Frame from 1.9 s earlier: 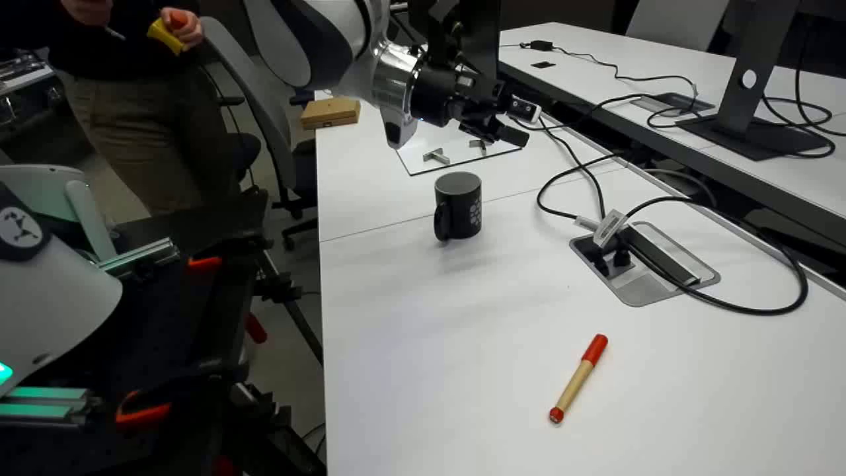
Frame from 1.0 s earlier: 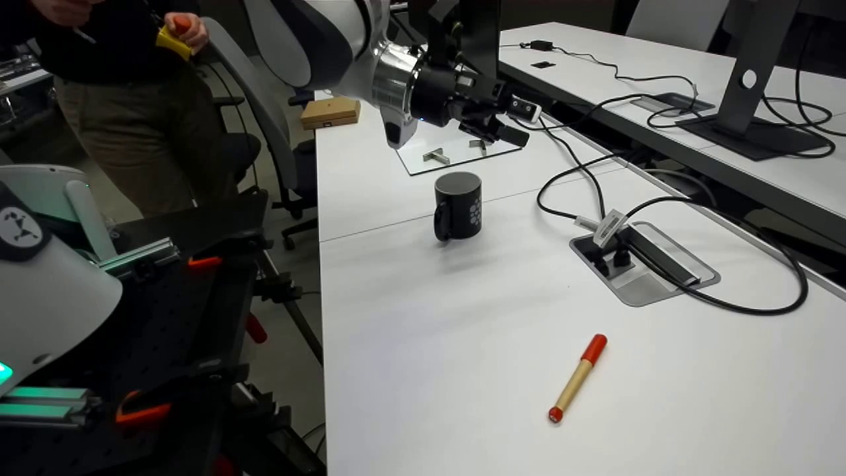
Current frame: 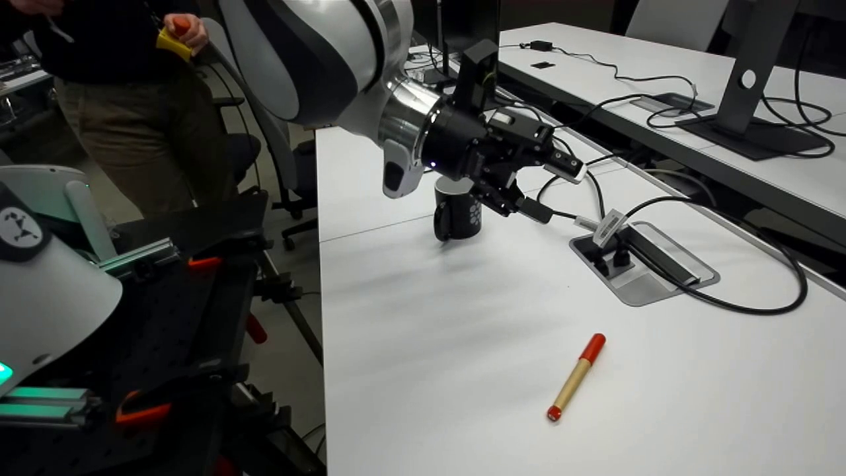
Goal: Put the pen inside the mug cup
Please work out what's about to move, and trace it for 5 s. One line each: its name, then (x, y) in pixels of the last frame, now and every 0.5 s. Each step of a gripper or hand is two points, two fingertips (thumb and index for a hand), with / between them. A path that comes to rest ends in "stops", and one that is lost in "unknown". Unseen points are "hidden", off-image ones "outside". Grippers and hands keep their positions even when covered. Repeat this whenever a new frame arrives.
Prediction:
human hand on the left: (48, 0)/(62, 4) (57, 0)/(73, 4) (66, 0)/(84, 4) (77, 0)/(96, 5) (96, 1)/(111, 8) (115, 2)/(126, 11) (112, 2)/(121, 12) (90, 0)/(101, 10) (99, 2)/(109, 13) (112, 3)/(123, 16) (114, 4)/(127, 16)
gripper: (552, 215)/(583, 177) (542, 219)/(578, 184) (509, 256)/(563, 243) (506, 279)/(569, 270) (488, 268)/(549, 262) (478, 249)/(545, 248) (485, 265)/(553, 271) (488, 264)/(555, 272) (461, 257)/(523, 270) (465, 274)/(526, 296) (481, 279)/(542, 305)

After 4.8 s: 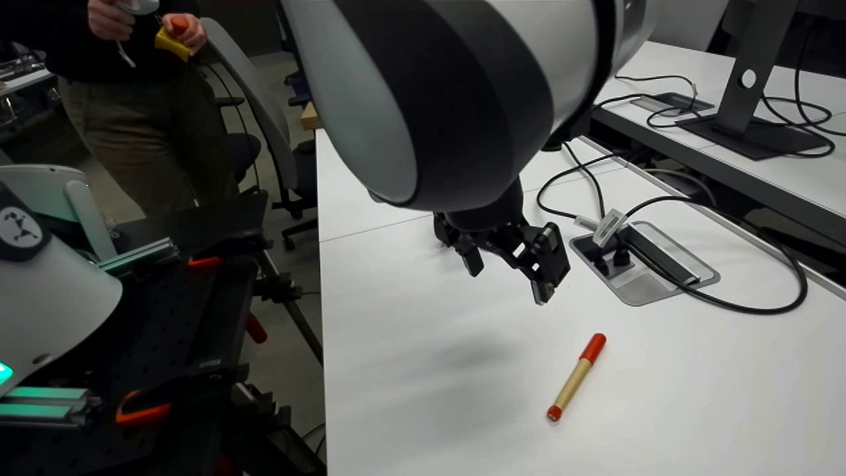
human hand on the left: (124, 7)/(135, 21) (99, 0)/(116, 8) (92, 0)/(109, 9) (95, 0)/(112, 10) (116, 0)/(133, 8) (100, 0)/(118, 6) (84, 0)/(103, 4) (83, 0)/(100, 3) (86, 0)/(103, 4) (88, 0)/(105, 5) (94, 0)/(114, 8)
gripper: (476, 275)/(537, 301) (474, 294)/(534, 322) (473, 294)/(534, 323) (478, 304)/(542, 335) (472, 317)/(543, 342) (465, 321)/(540, 336) (466, 329)/(541, 351) stops

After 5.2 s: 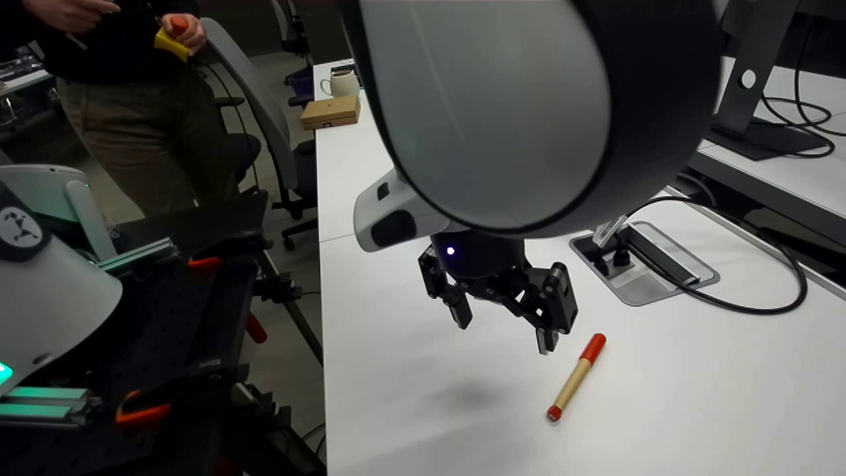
human hand on the left: (98, 0)/(119, 9) (126, 0)/(146, 9) (144, 7)/(169, 21) (143, 18)/(172, 36) (91, 8)/(114, 22) (123, 12)/(144, 24) (130, 18)/(152, 32) (128, 31)/(151, 49) (139, 25)/(160, 40) (145, 34)/(167, 52) (153, 26)/(176, 43)
gripper: (466, 327)/(540, 350) (491, 329)/(568, 360) (551, 299)/(638, 326) (519, 297)/(587, 333) (528, 312)/(597, 351) (525, 319)/(595, 356) (520, 302)/(587, 327) (502, 327)/(563, 362) (518, 337)/(583, 373) (526, 346)/(592, 384) (495, 342)/(551, 382)

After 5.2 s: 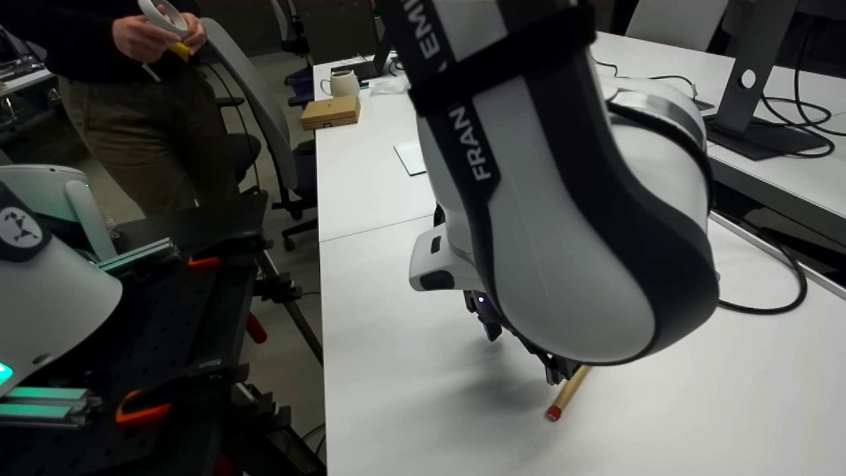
human hand on the left: (156, 22)/(180, 38) (127, 14)/(153, 29) (98, 6)/(125, 20) (90, 2)/(118, 16) (110, 6)/(143, 23) (112, 8)/(144, 27) (110, 8)/(142, 28) (109, 8)/(140, 29) (115, 7)/(149, 28) (124, 5)/(160, 27) (132, 4)/(171, 25)
gripper: (494, 340)/(549, 379) (503, 342)/(562, 380) (504, 342)/(563, 380) (504, 364)/(569, 406) (508, 363)/(574, 402) (502, 355)/(567, 387) (518, 367)/(568, 391) (546, 377)/(556, 382) (553, 378)/(553, 379) (554, 377)/(581, 390) (527, 371)/(592, 403)

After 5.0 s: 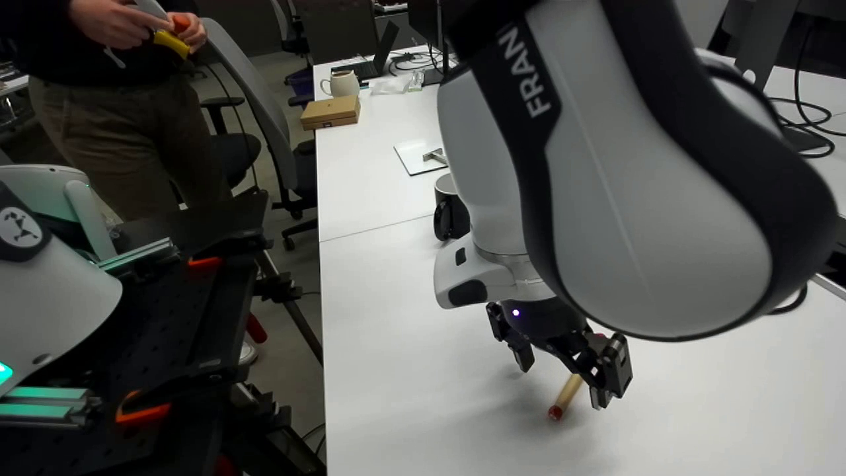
tan pen with red cap: (576, 378) (576, 378) (576, 378) (576, 378) (576, 378) (576, 378) (576, 378) (580, 374) (593, 361) (605, 348) (618, 316)
human hand on the left: (132, 4)/(171, 25) (145, 3)/(185, 20) (149, 13)/(189, 29) (157, 23)/(194, 41) (161, 29)/(197, 47) (163, 34)/(200, 52) (163, 36)/(197, 54) (158, 31)/(190, 48) (146, 19)/(170, 31) (133, 6)/(150, 13) (123, 0)/(135, 3)
gripper: (527, 371)/(592, 403) (541, 358)/(615, 391) (559, 339)/(633, 371) (564, 323)/(633, 355) (562, 329)/(629, 362) (555, 333)/(620, 367) (557, 337)/(606, 364) (582, 349)/(597, 358) (582, 349)/(597, 358) (607, 333)/(624, 341) (636, 295)/(655, 302)

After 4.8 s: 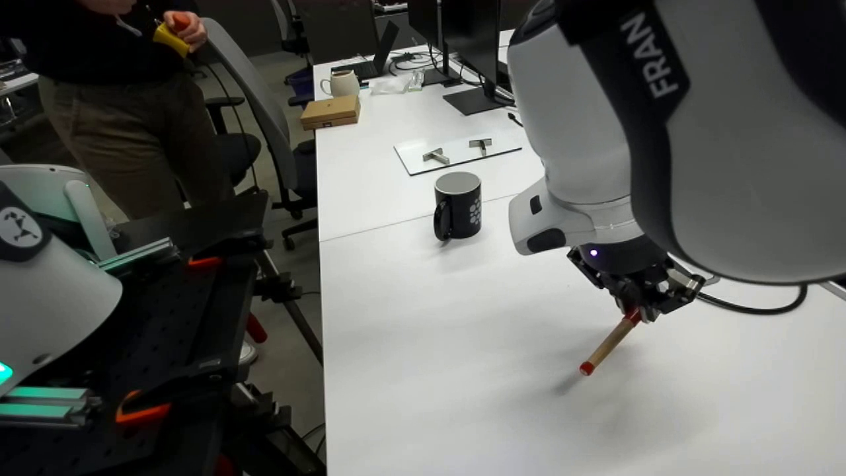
tan pen with red cap: (615, 337) (622, 284) (594, 235) (571, 195) (534, 120) (510, 127) (497, 162) (495, 189) (494, 177) (493, 148) (487, 142)
gripper: (625, 314)/(643, 321) (637, 262)/(655, 268) (609, 215)/(622, 220) (587, 175)/(598, 179) (544, 93)/(555, 94) (519, 88)/(529, 89) (510, 139)/(520, 142) (514, 173)/(523, 177) (510, 159)/(518, 161) (509, 125)/(518, 127) (500, 119)/(509, 122)

